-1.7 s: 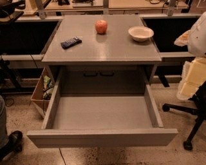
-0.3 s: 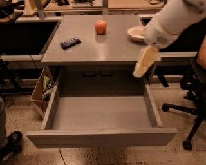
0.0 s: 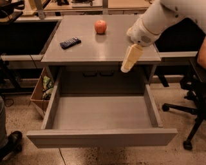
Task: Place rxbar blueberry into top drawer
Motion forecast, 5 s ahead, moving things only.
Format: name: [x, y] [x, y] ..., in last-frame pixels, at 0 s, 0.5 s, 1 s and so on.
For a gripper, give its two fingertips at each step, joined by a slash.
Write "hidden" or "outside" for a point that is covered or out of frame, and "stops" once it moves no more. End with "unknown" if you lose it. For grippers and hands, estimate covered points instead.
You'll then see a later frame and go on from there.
robot gripper: [124, 70]/[128, 34] [113, 69]/[117, 36] [105, 68]/[111, 37] [93, 62]/[100, 34] [84, 58]/[92, 33] [75, 55]/[85, 31] [68, 50]/[81, 30] [64, 47]/[80, 31] [61, 46]/[76, 33] [58, 46]/[71, 35] [61, 43]/[67, 38]

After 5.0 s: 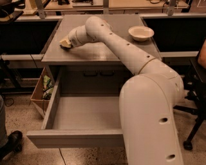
dark blue rxbar blueberry snack bar: [70, 44] [70, 44] [70, 44] [70, 44] [70, 44] [70, 44] [70, 44] [69, 44] [67, 44] [69, 42] [75, 45]
robot gripper: [61, 43]/[67, 38] [66, 42]/[69, 38] [70, 42]/[71, 39] [70, 43]/[72, 38] [65, 48]/[74, 34] [61, 50]/[74, 32] [60, 50]/[73, 33] [60, 50]/[71, 37] [61, 49]/[69, 40] [64, 46]/[69, 40] [70, 49]/[75, 41]

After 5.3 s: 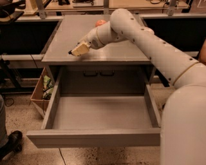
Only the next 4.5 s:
dark blue rxbar blueberry snack bar: [78, 49] [86, 57] [88, 63] [90, 73] [92, 84] [95, 93] [99, 99] [103, 100] [103, 103] [102, 106]
robot gripper: [73, 53]/[79, 44] [82, 62]/[87, 50] [84, 68]/[89, 54] [86, 79]/[90, 65] [88, 90]/[91, 75] [91, 99]/[94, 85] [96, 104]/[98, 91] [99, 106]/[102, 92] [100, 108]/[103, 94] [97, 110]/[104, 86]

